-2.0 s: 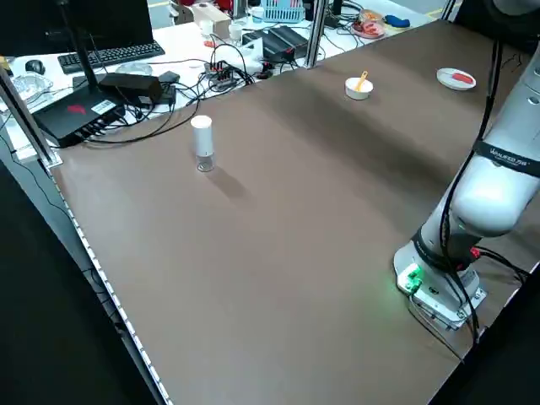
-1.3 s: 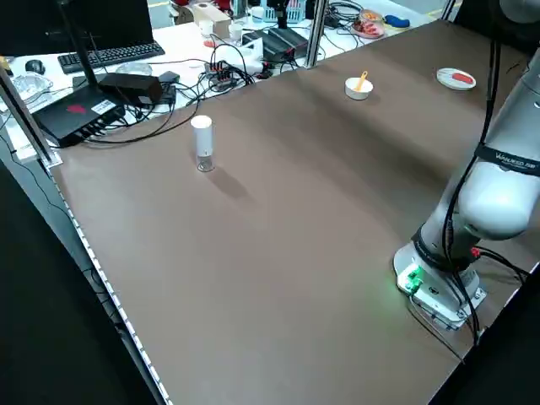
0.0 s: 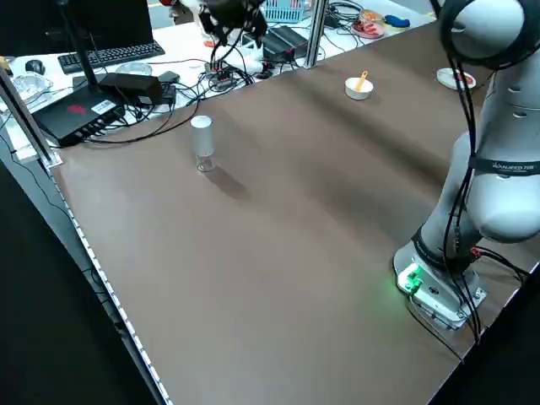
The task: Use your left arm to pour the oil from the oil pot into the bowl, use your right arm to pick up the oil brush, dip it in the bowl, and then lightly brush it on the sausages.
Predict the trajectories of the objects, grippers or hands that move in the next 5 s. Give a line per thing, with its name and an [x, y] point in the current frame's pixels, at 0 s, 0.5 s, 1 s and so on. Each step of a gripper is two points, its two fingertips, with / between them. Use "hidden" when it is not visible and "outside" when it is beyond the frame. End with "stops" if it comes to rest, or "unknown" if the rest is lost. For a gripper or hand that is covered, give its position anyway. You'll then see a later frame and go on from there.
robot's left gripper: [258, 46]/[226, 43] [248, 66]/[222, 55] [231, 93]/[206, 78] [212, 123]/[185, 110] [210, 132]/[182, 123] [209, 147]/[182, 137] [211, 160]/[185, 150] [215, 161]/[190, 152] [216, 159]/[190, 152] [217, 155]/[191, 147] [214, 153]/[198, 147]

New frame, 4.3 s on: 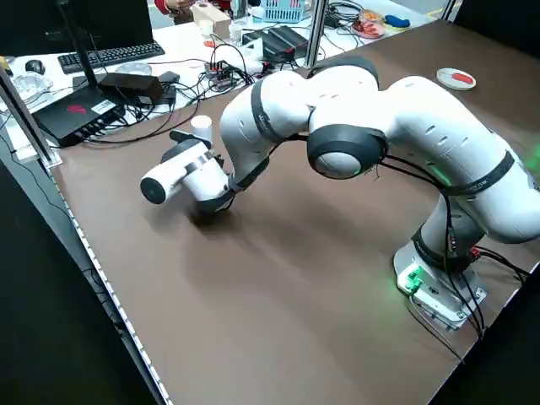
white-capped glass oil bottle: [203, 143] [206, 140] [209, 138] [218, 122] [224, 112] hidden hidden hidden hidden hidden hidden
robot's left gripper: [217, 155]/[192, 147] [217, 156]/[193, 148] [214, 152]/[200, 146] [218, 146]/[204, 140] [244, 114]/[231, 107] [295, 90]/[284, 84] [323, 89]/[310, 86] [335, 86]/[322, 83] [340, 84]/[328, 80] [345, 84]/[333, 79] [345, 83]/[334, 77]

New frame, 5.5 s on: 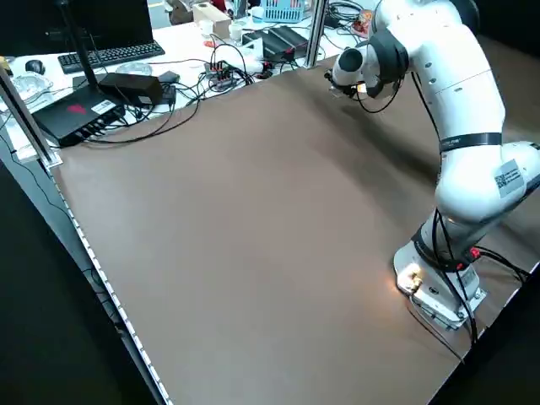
white-capped glass oil bottle: [350, 77] [350, 79] [351, 81] [351, 82] [352, 83] [349, 78] [344, 72] [341, 68] hidden hidden hidden
robot's left gripper: [341, 92]/[331, 84] [334, 94]/[325, 85] [334, 93]/[325, 84] [333, 94]/[325, 85] [332, 95]/[324, 86] [332, 96]/[324, 87] [328, 96]/[319, 88] [332, 81]/[321, 75] [334, 89]/[323, 83] [330, 94]/[319, 87] [305, 101]/[295, 94]
robot's right gripper: outside outside outside outside outside outside outside [458, 12]/[451, 16] [442, 23]/[437, 25] [435, 30]/[430, 29] [421, 45]/[420, 42]

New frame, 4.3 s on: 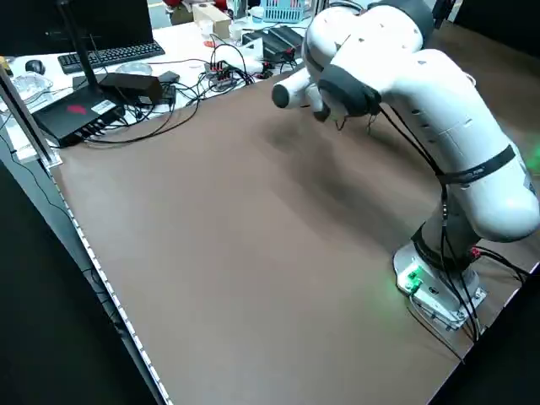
robot's left gripper: [332, 89]/[321, 82] [318, 96]/[308, 89] [285, 120]/[275, 113] [273, 129]/[261, 122] [261, 134]/[249, 127] [256, 141]/[243, 134] [254, 144]/[241, 138] [254, 144]/[241, 139] [255, 151]/[233, 141] [243, 160]/[221, 148] [224, 145]/[201, 131]
robot's right gripper: [437, 27]/[432, 28] [428, 39]/[427, 36] [409, 51]/[407, 49] [394, 61]/[390, 59] [379, 70]/[373, 67] [373, 74]/[368, 72] [368, 73]/[364, 72] stops

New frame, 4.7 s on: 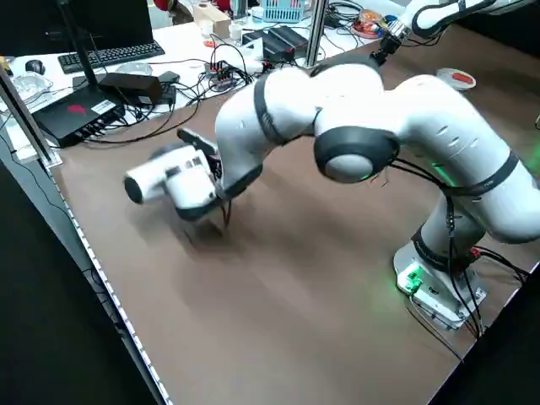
orange-handled oil brush: hidden hidden hidden [373, 79] [391, 56] [411, 40] [438, 40] [452, 44] [460, 49] [469, 55] [464, 59]
robot's left gripper: [233, 160]/[210, 147] [227, 117]/[205, 103] [265, 80]/[245, 70] [293, 62]/[269, 55] [314, 51]/[284, 49] [325, 39]/[300, 42] [337, 30]/[315, 34] [335, 34]/[313, 38] [330, 35]/[308, 40] stops
robot's right gripper: [365, 74]/[364, 73] [365, 72]/[364, 71] [365, 70]/[365, 70] [373, 69]/[372, 69] [386, 49]/[386, 49] [412, 21]/[412, 20] [440, 25]/[439, 25] [450, 27]/[450, 27] [464, 24]/[463, 24] [469, 38]/[468, 38] [459, 50]/[458, 51]

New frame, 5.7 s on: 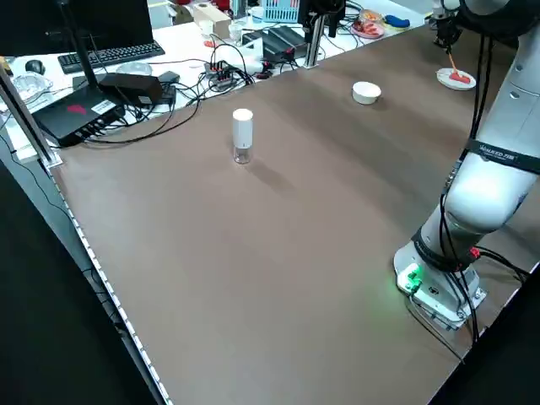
orange-handled oil brush: [453, 65] [451, 64] [450, 64] [449, 63] [459, 62] [465, 62] [457, 62] [449, 62] [438, 60] [418, 58] [390, 61]
robot's right gripper: [450, 52]/[450, 52] [443, 47]/[442, 47] [441, 46]/[440, 47] [446, 48]/[445, 48] [457, 46]/[456, 46] [460, 50]/[460, 50] [454, 53]/[453, 53] [447, 49]/[446, 49] [436, 41]/[435, 41] [423, 41]/[422, 41] [393, 47]/[392, 46]

